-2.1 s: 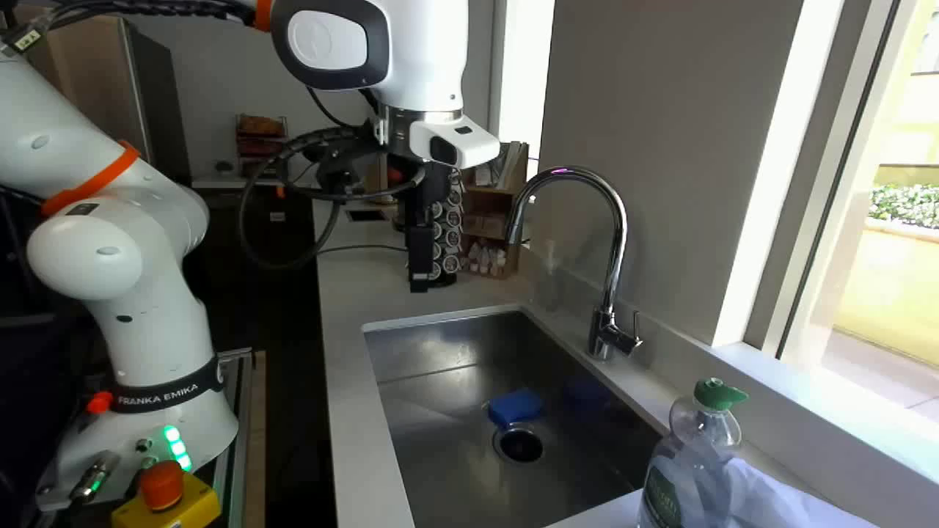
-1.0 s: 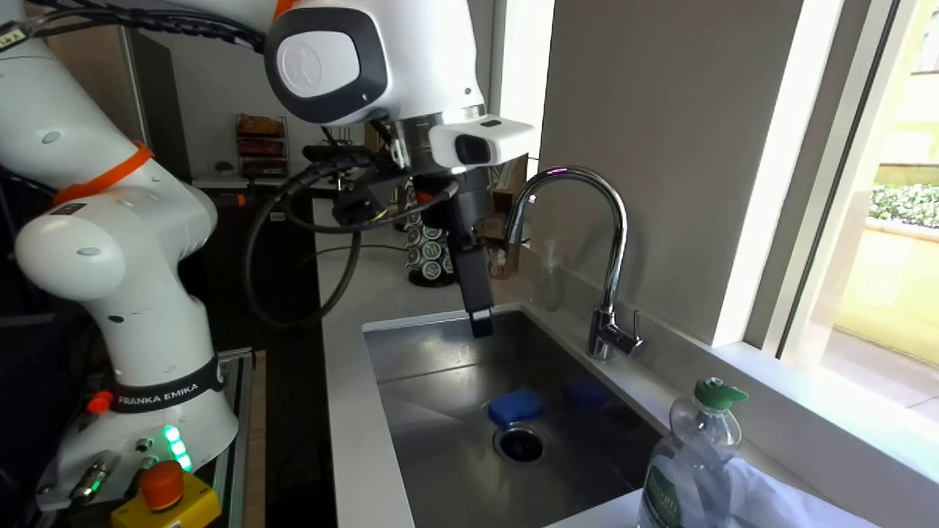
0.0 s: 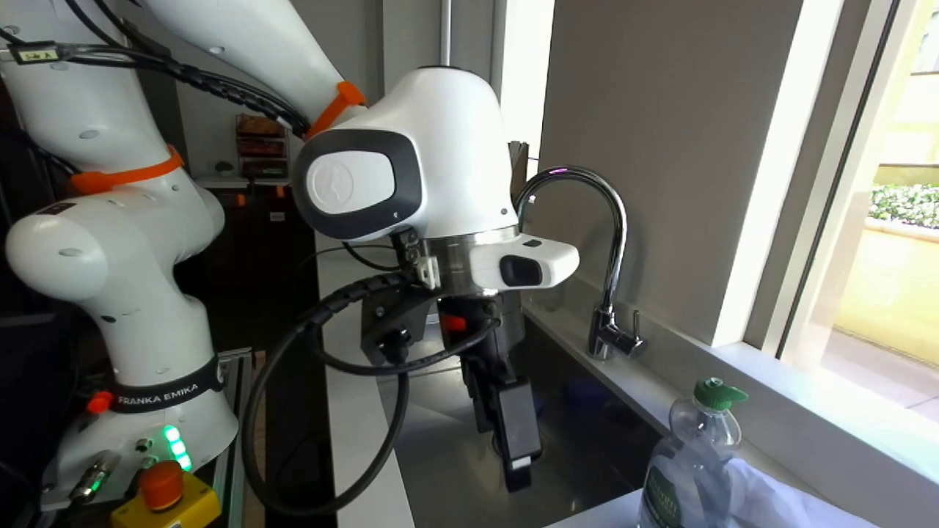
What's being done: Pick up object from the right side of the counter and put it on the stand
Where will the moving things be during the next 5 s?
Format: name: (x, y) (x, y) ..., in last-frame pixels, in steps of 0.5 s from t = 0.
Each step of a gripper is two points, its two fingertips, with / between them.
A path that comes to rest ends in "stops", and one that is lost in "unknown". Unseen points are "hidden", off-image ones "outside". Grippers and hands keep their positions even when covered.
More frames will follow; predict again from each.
gripper: (519, 488)/(489, 434) (516, 496)/(486, 442) outside/(480, 481) outside/(483, 509) outside outside outside outside outside outside outside

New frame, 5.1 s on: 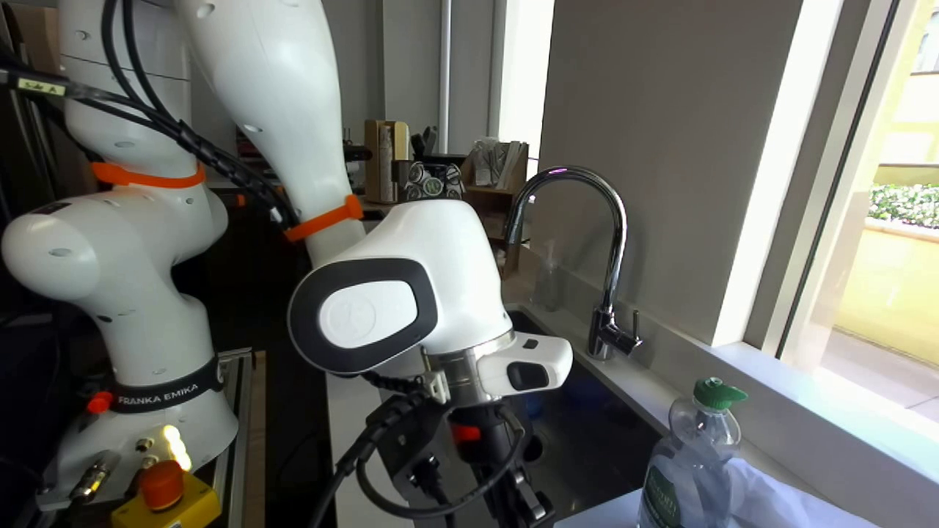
white coffee pod with maroon lid: hidden hidden hidden (531, 501) (533, 417) (525, 340) (506, 296) (490, 264) (461, 246) (438, 236) (434, 229)
gripper: outside outside outside (526, 487)/(524, 485) (534, 390)/(532, 389) (518, 325)/(516, 324) (502, 277)/(500, 276) (486, 254)/(484, 254) (460, 236)/(458, 235) (428, 226)/(426, 226) (427, 228)/(425, 227)

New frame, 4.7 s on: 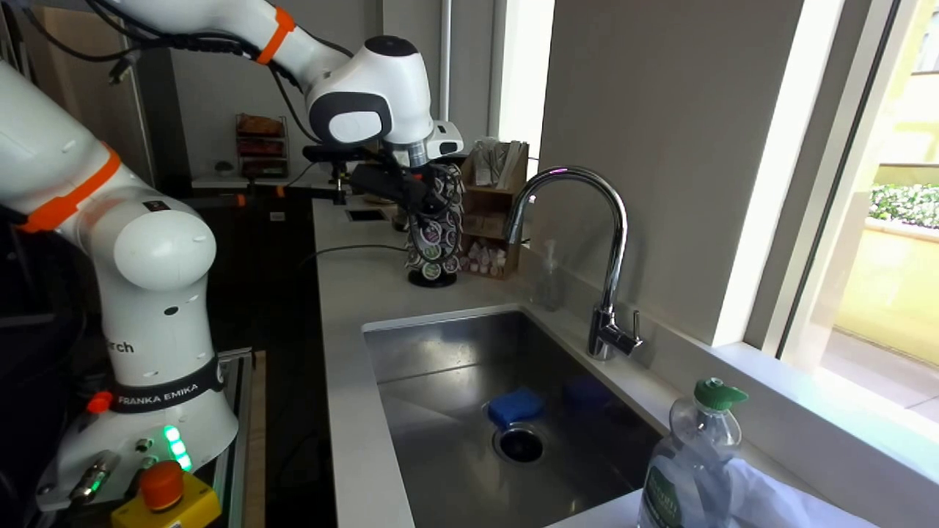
white coffee pod with maroon lid: (431, 235) (435, 226) (439, 217) (444, 205) (450, 186) (454, 181) stops
gripper: (426, 227)/(424, 227) (427, 227)/(425, 226) (435, 212)/(433, 211) (446, 195)/(445, 194) (447, 179)/(445, 178) (450, 178)/(448, 178) (456, 167)/(455, 167) stops

